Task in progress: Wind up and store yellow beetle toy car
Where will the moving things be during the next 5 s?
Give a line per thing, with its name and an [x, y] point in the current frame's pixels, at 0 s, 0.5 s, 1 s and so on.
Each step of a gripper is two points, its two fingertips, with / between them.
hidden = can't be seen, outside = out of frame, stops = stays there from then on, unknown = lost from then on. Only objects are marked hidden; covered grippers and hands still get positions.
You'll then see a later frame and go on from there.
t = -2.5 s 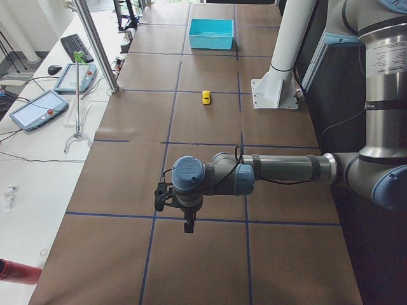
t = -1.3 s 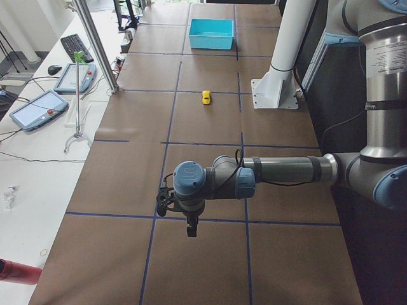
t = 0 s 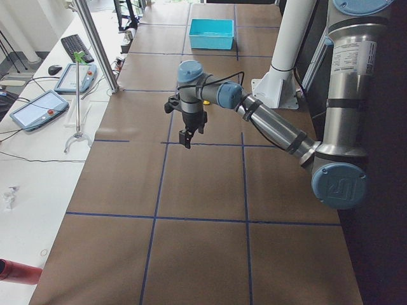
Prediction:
robot's left gripper: [188, 146]/[201, 133] [195, 120]/[211, 111] [201, 103]/[216, 98] [202, 96]/[217, 93] [202, 94]/[217, 92] [197, 91]/[212, 89] [198, 92]/[212, 90] [200, 94]/[214, 92] stops

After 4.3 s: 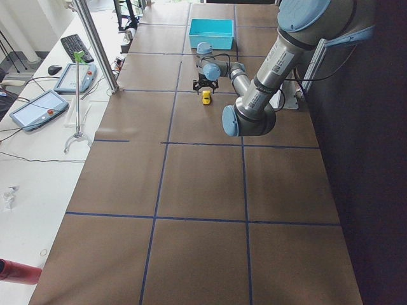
yellow beetle toy car: [206, 97] [206, 97] [207, 97] [206, 96] [205, 95] [204, 94] [203, 97] [202, 102] [201, 113] [200, 125] [205, 106]
robot's left gripper: [199, 94]/[213, 92] [199, 93]/[213, 92] [202, 93]/[214, 92] [204, 94]/[211, 93] [203, 91]/[210, 90] [202, 89]/[209, 89] [201, 91]/[209, 92] [199, 96]/[207, 97] [200, 108]/[208, 108] [198, 119]/[207, 119] [191, 120]/[206, 119]

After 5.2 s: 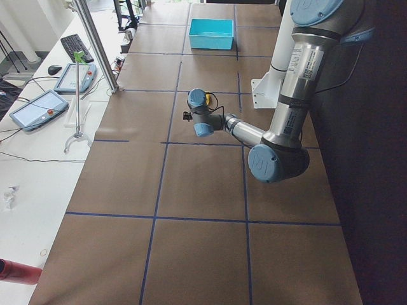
yellow beetle toy car: [207, 99] [212, 58] [212, 55] [212, 53] [212, 53] [212, 53] [212, 53] [212, 53] [212, 53] [212, 53] [213, 44]
robot's left gripper: [190, 120]/[205, 120] [187, 121]/[202, 117] [178, 128]/[193, 119] [172, 141]/[185, 127] [165, 166]/[174, 148] [174, 200]/[179, 180] [193, 232]/[196, 209] [196, 234]/[199, 209] [189, 229]/[193, 205] [185, 226]/[189, 202] [185, 226]/[190, 203]
robot's right gripper: outside outside outside outside [209, 1]/outside [212, 16]/[203, 12] [215, 36]/[203, 34] [221, 46]/[209, 45] [220, 49]/[208, 49] [220, 51]/[208, 50] [216, 51]/[210, 51]

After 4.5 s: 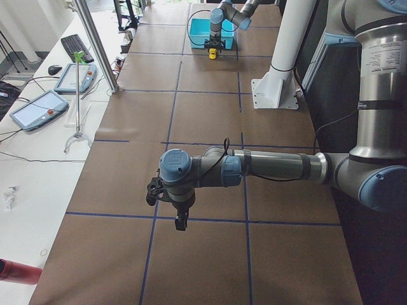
yellow beetle toy car: [212, 53] [213, 44] [213, 34] [212, 30] [211, 29] [211, 32] hidden hidden hidden [210, 37] [210, 37]
robot's right gripper: [220, 51]/[208, 50] [216, 51]/[210, 51] [215, 37]/[209, 36] [214, 25]/[208, 25] [213, 27]/[208, 26] [213, 30]/[208, 30] [213, 33]/[207, 32] [211, 35]/[206, 34] [214, 36]/[205, 35] [215, 30]/[203, 29] [211, 8]/[200, 4]

